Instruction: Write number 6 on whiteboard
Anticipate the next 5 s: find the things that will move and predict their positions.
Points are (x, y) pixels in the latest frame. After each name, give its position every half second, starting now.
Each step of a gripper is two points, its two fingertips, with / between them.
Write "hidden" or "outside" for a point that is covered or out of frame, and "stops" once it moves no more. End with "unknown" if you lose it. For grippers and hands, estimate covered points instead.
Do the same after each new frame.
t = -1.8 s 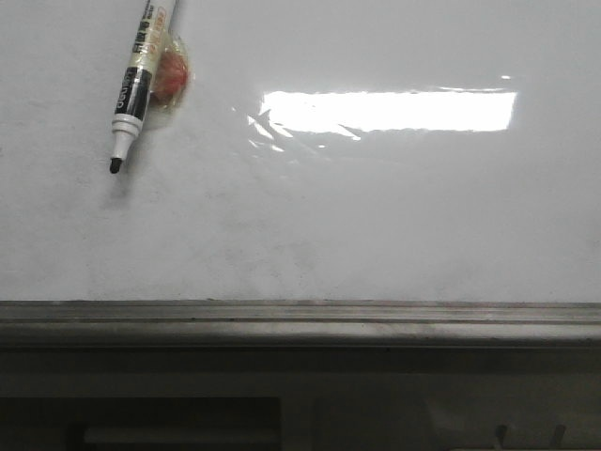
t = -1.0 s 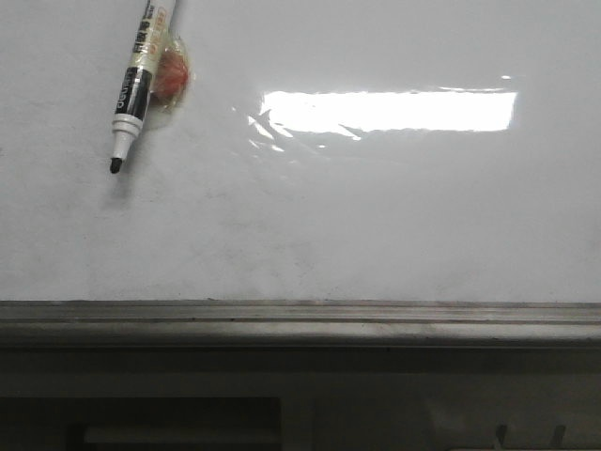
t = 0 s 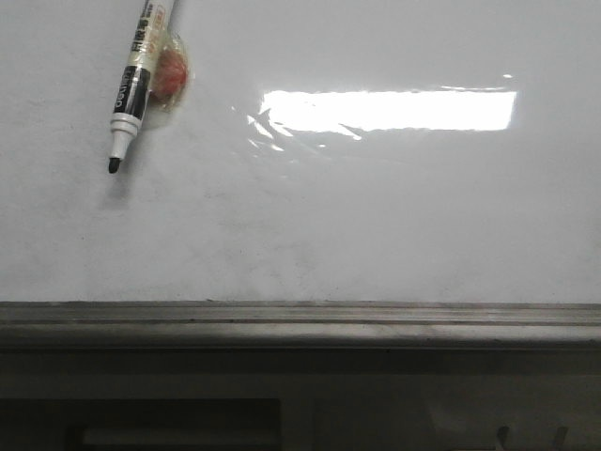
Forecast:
black whiteboard marker with taped red magnet: (146, 70) (146, 70) (146, 70) (146, 70) (146, 71) (150, 41) (201, 53) (268, 94) (268, 88) (267, 83) hidden
left gripper: outside outside outside (137, 73)/(59, 98) (149, 92)/(92, 104) (158, 83)/(118, 84) (195, 114)/(156, 108) (244, 178)/(205, 165) (246, 167)/(207, 155) (247, 156)/(208, 146) outside
right gripper: outside outside outside outside outside outside outside (395, 13)/(414, 43) (356, 15)/(373, 44) (331, 13)/(347, 39) outside

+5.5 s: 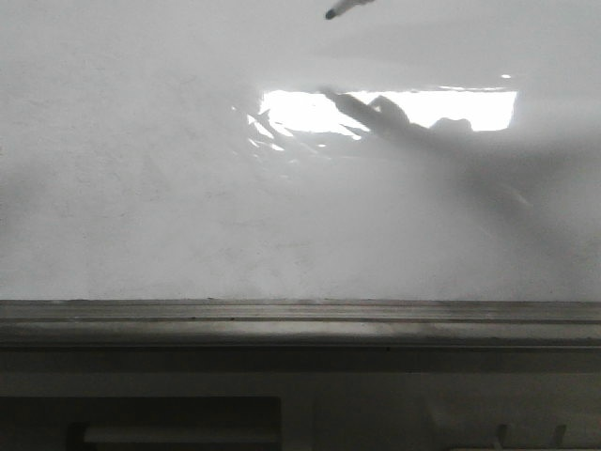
black whiteboard marker with taped red magnet: hidden hidden hidden (376, 70) (329, 41) (318, 35) (315, 35) (276, 28) (118, 16) (91, 66) (119, 63)
left gripper: outside outside outside outside (92, 2)/(75, 12) (160, 31)/(131, 36) (246, 67)/(202, 66) (285, 81)/(230, 76) (154, 38)/(106, 38) (114, 104)/(70, 107) (151, 88)/(96, 98)

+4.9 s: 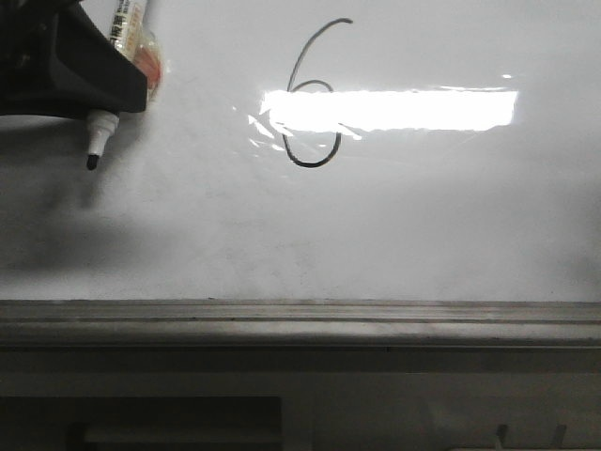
left gripper: (145, 95)/(101, 100) (178, 58)/(73, 94) outside outside outside outside outside outside outside outside outside

